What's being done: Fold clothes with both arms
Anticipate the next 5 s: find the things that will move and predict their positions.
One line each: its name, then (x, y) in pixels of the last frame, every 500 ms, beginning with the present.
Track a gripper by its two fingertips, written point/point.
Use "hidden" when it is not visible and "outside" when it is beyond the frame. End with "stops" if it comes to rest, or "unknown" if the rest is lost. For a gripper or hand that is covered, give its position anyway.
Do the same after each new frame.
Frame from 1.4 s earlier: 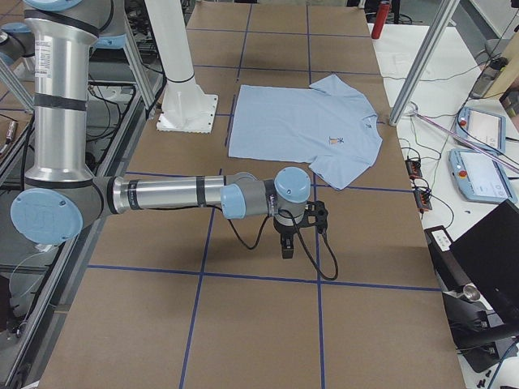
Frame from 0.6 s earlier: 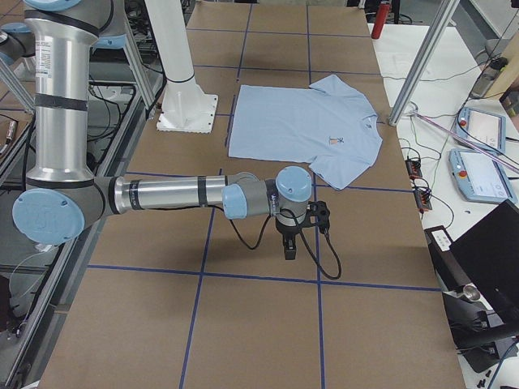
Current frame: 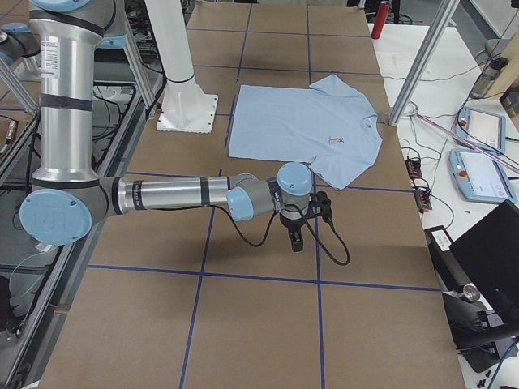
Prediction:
robot's left gripper: outside outside outside outside outside outside outside outside outside (315, 21)/(313, 25) (328, 53)/(329, 59)
robot's right gripper: (289, 222)/(295, 247) (309, 196)/(313, 218) (335, 172)/(334, 190) (344, 177)/(341, 193) (343, 184)/(341, 194) (341, 188)/(341, 189) (335, 159)/(335, 160) (343, 133)/(343, 133) (338, 126)/(337, 129) (324, 109)/(320, 124) (310, 107)/(306, 124)

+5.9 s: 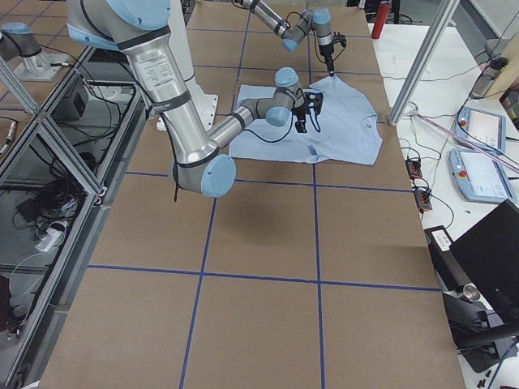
robot's left gripper: (329, 72)/(332, 77) (330, 74)/(332, 78) (331, 75)/(332, 78) (335, 77)/(335, 78) (337, 87)/(337, 87) (332, 100)/(332, 101) (332, 102)/(332, 103) (322, 96)/(325, 100) (309, 87)/(311, 89) (307, 84)/(310, 86) (309, 83)/(312, 85)
robot's right gripper: (309, 115)/(305, 132) (308, 119)/(304, 136) (308, 120)/(304, 136) (308, 120)/(304, 137) (309, 121)/(305, 138) (309, 122)/(305, 138) (308, 122)/(304, 139) (294, 122)/(289, 139) (262, 136)/(253, 151) (247, 142)/(236, 155) (240, 147)/(230, 157)

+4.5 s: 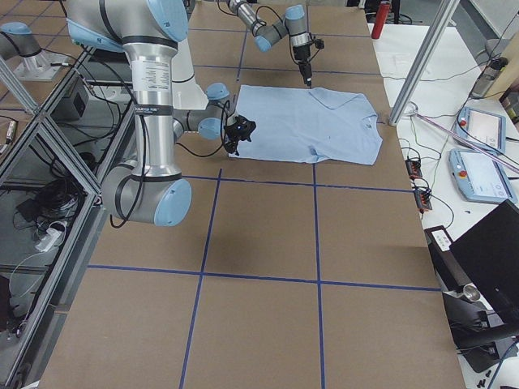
light blue t-shirt: (304, 126) (304, 126) (304, 126) (304, 126) (304, 126) (303, 126) (303, 126) (302, 126) (300, 125) (297, 125) (293, 124)
robot's left gripper: (307, 84)/(310, 86) (309, 83)/(312, 85) (309, 83)/(312, 85) (306, 84)/(309, 86) (263, 84)/(266, 87) (238, 82)/(240, 86) (237, 82)/(239, 87) (238, 84)/(240, 89) (240, 88)/(242, 92) (241, 89)/(242, 89) (232, 83)/(232, 84)
robot's right gripper: (247, 142)/(236, 155) (240, 147)/(230, 157) (234, 151)/(228, 157) (226, 153)/(226, 153) (225, 145)/(225, 146) (224, 145)/(223, 145) (223, 148)/(223, 148) (223, 148)/(222, 149) (223, 148)/(223, 148) (223, 147)/(223, 147) (218, 144)/(218, 145)

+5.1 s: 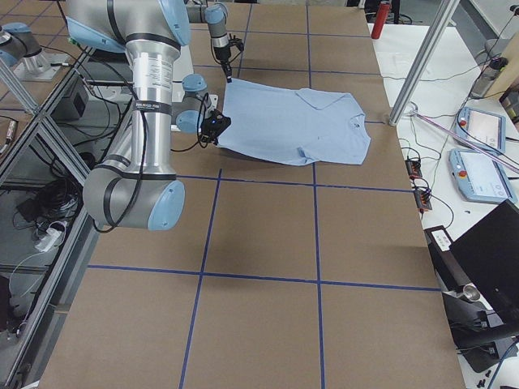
light blue t-shirt: (293, 124) (301, 125) (310, 126) (316, 127) (320, 127) stops
robot's left gripper: (230, 83)/(230, 83) (236, 74)/(236, 74) (279, 73)/(279, 73) (313, 79)/(314, 79) (330, 85)/(330, 85) (334, 84)/(335, 86) (335, 79)/(337, 82) (331, 77)/(333, 79) stops
robot's right gripper: (216, 144)/(216, 144) (226, 135)/(226, 135) (279, 140)/(279, 140) (331, 149)/(331, 150) (349, 153)/(349, 153) (352, 156)/(351, 157) (336, 155)/(334, 160) (305, 155)/(301, 162) (295, 155)/(289, 163) (293, 159)/(287, 167) (290, 162)/(287, 166)

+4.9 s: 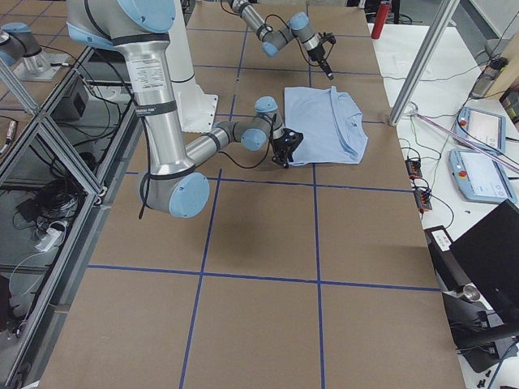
light blue t-shirt: (324, 127) (324, 127) (301, 134) (276, 142) (259, 147) (259, 147) (259, 147) (259, 147) (259, 147) (259, 147) (272, 138)
robot's left gripper: (330, 77)/(332, 80) (330, 77)/(332, 79) (330, 77)/(332, 79) (327, 79)/(328, 81) (312, 80)/(314, 81) (275, 94)/(278, 96) (262, 103)/(264, 106) (264, 103)/(266, 105) (268, 102)/(270, 104) (272, 102)/(273, 103) (287, 95)/(287, 96)
robot's right gripper: (291, 162)/(287, 167) (289, 162)/(288, 162) (274, 160)/(274, 160) (213, 146)/(213, 146) (203, 138)/(197, 144) (242, 132)/(229, 147) (260, 138)/(248, 154) (261, 141)/(249, 156) stops

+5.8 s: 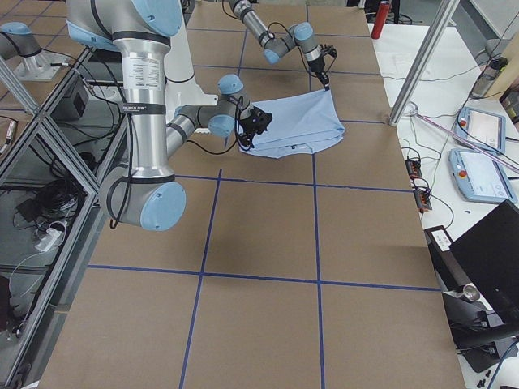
light blue t-shirt: (291, 125) (301, 123) stops
robot's left gripper: (333, 91)/(334, 91) (349, 96)/(349, 96) (341, 89)/(343, 90) (335, 85)/(337, 86) (334, 85)/(336, 86) (334, 85)/(336, 86) (334, 86)/(336, 86) (333, 86)/(335, 87) (332, 86)/(334, 86) (325, 76)/(327, 76) (324, 75)/(326, 75)
robot's right gripper: (266, 128)/(255, 144) (269, 118)/(257, 134) (267, 116)/(257, 131) (264, 120)/(260, 133) (262, 125)/(261, 133) (261, 130)/(261, 130) (259, 135)/(259, 135) (259, 133)/(259, 134) (260, 126)/(256, 136) (259, 129)/(251, 138) (258, 134)/(250, 143)

